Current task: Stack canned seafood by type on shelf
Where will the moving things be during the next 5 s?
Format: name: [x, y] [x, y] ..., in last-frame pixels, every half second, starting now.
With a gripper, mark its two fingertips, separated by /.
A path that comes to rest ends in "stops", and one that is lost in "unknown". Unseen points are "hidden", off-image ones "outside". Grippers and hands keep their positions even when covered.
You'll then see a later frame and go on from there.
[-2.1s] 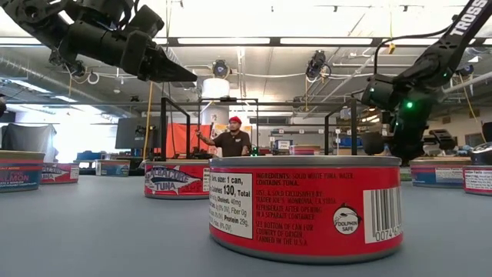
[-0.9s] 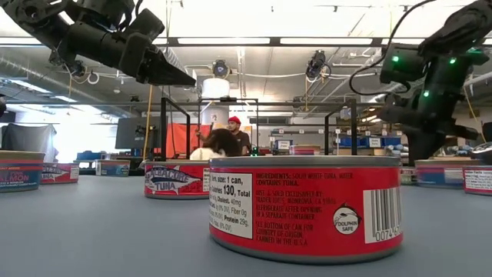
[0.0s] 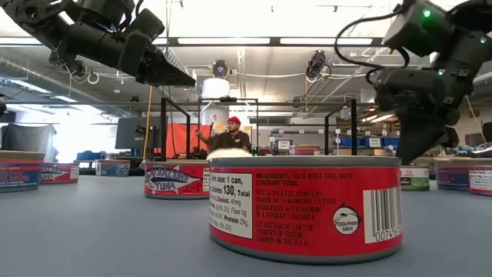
green-labeled tuna can: [405, 178] [405, 178] [395, 178] hidden hidden hidden [331, 156] hidden hidden hidden hidden
robot's left gripper: [195, 82]/[195, 82] [195, 79]/[195, 79] [195, 75]/[195, 75] [203, 82]/[203, 82] [211, 81]/[211, 81] [211, 82]/[211, 82] [211, 82]/[211, 82] [210, 83]/[210, 83] [210, 85]/[210, 85] stops
robot's right gripper: [398, 163]/[399, 165] [401, 144]/[402, 144] [420, 171]/[420, 171] [408, 164]/[407, 164] [387, 153]/[379, 152] [368, 174]/[363, 172] [351, 147]/[350, 147] [328, 112]/[328, 112] [326, 114]/[325, 115] [332, 168]/[332, 169] [336, 171]/[336, 171]

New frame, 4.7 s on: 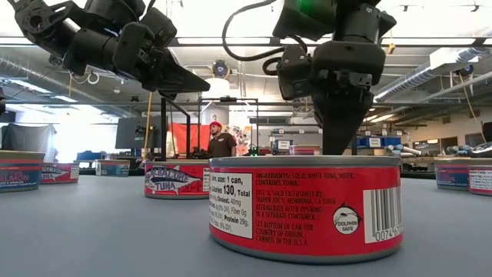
robot's right gripper: [330, 167]/[330, 168] [341, 176]/[341, 177] [353, 181]/[353, 182] [337, 147]/[335, 149] [328, 163]/[328, 163] [333, 165]/[333, 165] [337, 127]/[333, 127] [366, 149]/[355, 148] [361, 172]/[354, 169] [356, 161]/[355, 161] [339, 127]/[339, 127]

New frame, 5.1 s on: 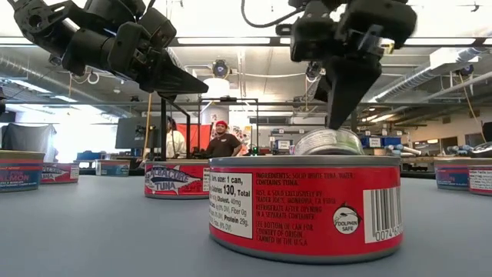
green-labeled tuna can: [328, 155] [321, 158] [332, 158] [332, 158] [332, 158] [331, 158] [334, 157] [332, 148] [310, 138] [274, 135] [251, 137]
robot's left gripper: [207, 88]/[207, 88] [207, 88]/[207, 88] [207, 88]/[207, 88] [207, 86]/[207, 86] [209, 76]/[209, 76] [209, 79]/[209, 79] [209, 80]/[209, 80] [210, 79]/[210, 79] [211, 74]/[211, 74] [212, 69]/[212, 69] [212, 69]/[212, 69]
robot's right gripper: [335, 126]/[335, 126] [320, 110]/[320, 110] [327, 111]/[328, 114] [332, 75]/[335, 88] [329, 97]/[335, 113] [324, 122]/[332, 130] [332, 130]/[336, 136] [338, 131]/[337, 135] [308, 93]/[305, 93] [259, 103]/[258, 97] [256, 140]/[255, 133]

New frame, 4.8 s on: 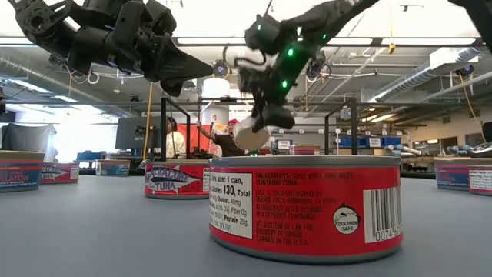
green-labeled tuna can: [251, 134] [249, 141] [248, 148] [246, 154] stops
robot's left gripper: [212, 69]/[212, 69] [212, 69]/[212, 69] [212, 70]/[212, 70] [212, 69]/[212, 69] [212, 70]/[212, 70] [207, 68]/[207, 68] [170, 90]/[170, 90] [140, 92]/[140, 92] [112, 115]/[112, 114] [105, 119]/[106, 117] [95, 136]/[97, 135]
robot's right gripper: [256, 131]/[254, 124] [253, 144]/[252, 137] [252, 146]/[251, 135] [259, 132]/[259, 125] [253, 96]/[253, 96] [262, 84]/[262, 84] [278, 78]/[278, 79] [281, 80]/[281, 80] [286, 85]/[285, 85] [285, 84]/[284, 84] [283, 81]/[283, 81]

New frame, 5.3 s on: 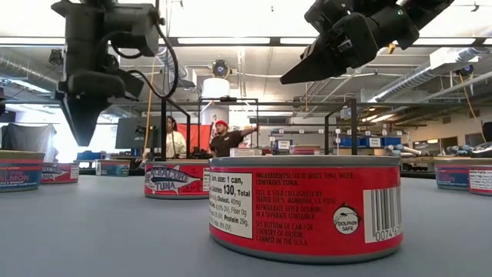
red tuna can: [55, 173] [55, 173] [55, 173] [62, 173] [81, 172] [102, 172] [102, 172] [108, 171] [137, 167] [166, 163] [188, 163]
red tuna can: [182, 179] [182, 179] [182, 179] [182, 179] [182, 179] [182, 179] [182, 179] [185, 180] [201, 183] [217, 185] [231, 188]
red tuna can: [305, 209] [305, 209] [305, 209] [305, 209] [305, 209] [305, 209] [305, 209] [306, 209] [310, 209] [314, 210] [322, 212]
robot's left gripper: [81, 146]/[84, 147] [70, 160]/[71, 164] [63, 162]/[63, 167] [64, 167]/[63, 168] [84, 160]/[84, 160] [143, 132]/[143, 132] [112, 151]/[110, 154] [101, 167]/[99, 170] [131, 160]/[131, 160] [167, 125]/[167, 125] [188, 104]/[188, 104]

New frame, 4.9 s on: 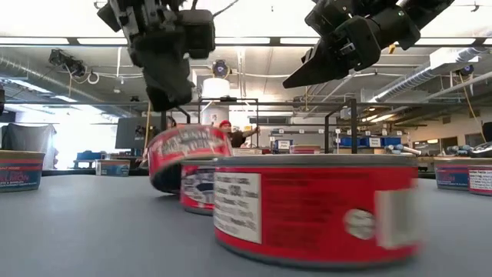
red tuna can: [189, 159] [186, 177] [185, 180] [181, 179] [180, 168] [173, 179] stops
red tuna can: [229, 188] [240, 189] stops
red tuna can: [317, 211] [343, 217] [348, 219] stops
robot's left gripper: [188, 97]/[188, 97] [170, 120]/[166, 117] [155, 151]/[140, 153] [155, 174]/[146, 176] [165, 141]/[165, 141] [189, 101]/[189, 101] [184, 125]/[181, 124] [182, 142]/[180, 138] [184, 160]/[182, 158] [182, 170]/[182, 168] [184, 169]/[184, 169]

